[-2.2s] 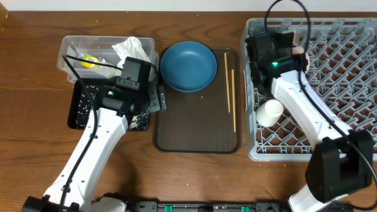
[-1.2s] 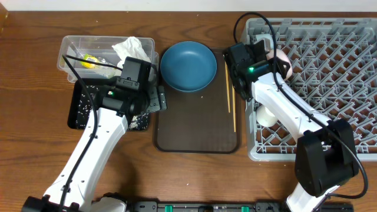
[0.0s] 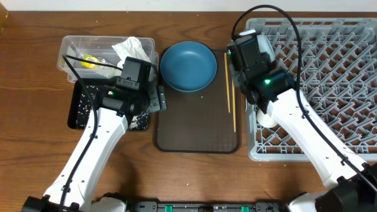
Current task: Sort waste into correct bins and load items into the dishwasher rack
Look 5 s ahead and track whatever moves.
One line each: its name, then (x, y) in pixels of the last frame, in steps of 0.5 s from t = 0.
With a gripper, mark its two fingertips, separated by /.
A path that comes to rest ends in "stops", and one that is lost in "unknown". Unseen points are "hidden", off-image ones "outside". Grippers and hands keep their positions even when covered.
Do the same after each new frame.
dark blue plate: (188, 67) (188, 75) (188, 84) (199, 87) (251, 66) (303, 45) (335, 33) (338, 33) (340, 34) (336, 36) (331, 38)
robot's right gripper: (238, 64)/(253, 60) (208, 76)/(219, 76) (212, 85)/(214, 85) (218, 83)/(218, 83) (305, 33)/(305, 33) (373, 20)/(373, 20) (349, 27)/(349, 27) (370, 21)/(370, 21) (368, 24)/(368, 24) (365, 21)/(365, 21) (329, 29)/(339, 22)

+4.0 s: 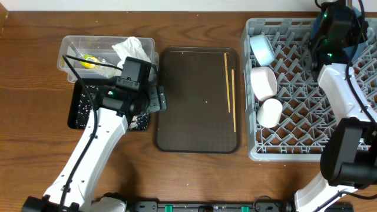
dark blue plate: (340, 34) (336, 36) (331, 38) (327, 41) stops
wooden chopstick: (227, 82) (227, 82) (227, 82) (227, 82) (227, 82) (227, 82) (227, 82) (227, 82) (227, 82) (226, 83) (232, 67)
robot's right gripper: (368, 24)/(368, 24) (365, 21)/(365, 21) (329, 29)/(339, 22) (325, 30)/(352, 17) (290, 21)/(323, 13) (223, 55)/(252, 50) (209, 81)/(228, 79) (217, 91)/(230, 90) (220, 97)/(230, 97) (226, 102)/(226, 102) (227, 93)/(227, 93)

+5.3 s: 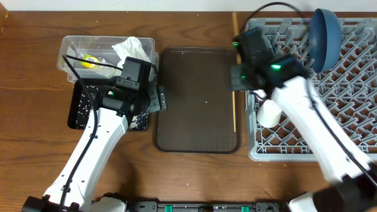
wooden chopstick: (238, 51) (299, 50) (297, 63) (280, 84) stops
wooden chopstick: (234, 101) (234, 101) (234, 101) (234, 101) (234, 101) (234, 101) (234, 101) (231, 101) (225, 101) (245, 86) (294, 53)
robot's right gripper: (245, 78)/(245, 78) (299, 80)/(299, 80) (303, 83)/(303, 83) (296, 84)/(310, 82) (240, 74)/(252, 72) (219, 92)/(229, 91) (225, 98)/(235, 97) (226, 101)/(234, 100) (226, 106)/(226, 106) (225, 87)/(225, 87) (298, 59)/(298, 59)

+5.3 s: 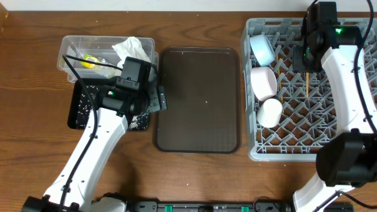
wooden chopstick: (307, 62) (294, 73) (289, 82) (290, 86) stops
robot's left gripper: (134, 103)/(160, 99) (134, 103)/(160, 99) (134, 103)/(160, 99) (134, 103)/(160, 99) (134, 103)/(160, 99) (134, 103)/(160, 99) (134, 103)/(160, 99) (134, 103)/(160, 99) (134, 103)/(160, 99) (132, 90)/(158, 85) (110, 111)/(134, 105)
robot's right gripper: (308, 65)/(308, 65) (302, 66)/(307, 66) (289, 69)/(308, 68) (272, 64)/(309, 57) (318, 97)/(370, 93) (300, 103)/(343, 102) (270, 121)/(303, 113) (267, 124)/(299, 117) stops

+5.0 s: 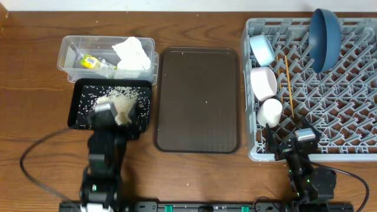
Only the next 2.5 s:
robot's left gripper: (110, 111)/(134, 105) (111, 120)/(137, 120) stops

